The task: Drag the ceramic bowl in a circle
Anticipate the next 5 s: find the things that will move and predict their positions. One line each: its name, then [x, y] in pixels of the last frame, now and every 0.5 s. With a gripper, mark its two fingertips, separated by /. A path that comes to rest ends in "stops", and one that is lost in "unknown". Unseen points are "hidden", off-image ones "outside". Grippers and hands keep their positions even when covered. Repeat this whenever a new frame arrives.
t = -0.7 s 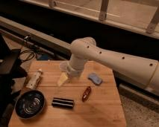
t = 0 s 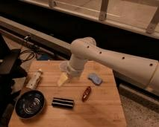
robot's right gripper: [60, 87]/[76, 80] [60, 87]/[76, 80] [60, 87]/[76, 80] [56, 90]/[72, 81] [45, 95]/[62, 84] [36, 102]/[53, 88] [36, 105]/[52, 91] [35, 108]/[51, 94] [33, 110]/[49, 96] stops

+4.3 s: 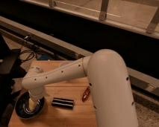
black ceramic bowl: [30, 105] [30, 105] [30, 106] [30, 106] [30, 107] [31, 108] [31, 108] [31, 109] [31, 110] [31, 111] [33, 110]
robot's right gripper: [32, 111]/[48, 97] [32, 110]/[48, 97] [33, 110]/[48, 97] [34, 109]/[49, 96] [36, 109]/[49, 99] [40, 105]/[45, 101] [40, 104]/[45, 100] [39, 105]/[47, 99] [41, 105]/[49, 98] [44, 103]/[45, 102] [45, 101]/[46, 100]

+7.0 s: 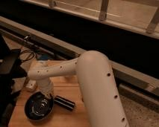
black ceramic bowl: [39, 106] [29, 106] [20, 111] [30, 112] [42, 107] [33, 102] [22, 106] [29, 110] [31, 110] [30, 108] [28, 106]
robot's right gripper: [51, 98]/[52, 97] [44, 95]/[44, 94] [32, 100]/[33, 100] [41, 102]/[42, 102] [53, 98]/[54, 97] [47, 91]/[48, 90] [33, 95]/[34, 94] [37, 102]/[38, 101] [47, 99]/[47, 98] [35, 100]/[42, 93] [39, 96]/[41, 94]

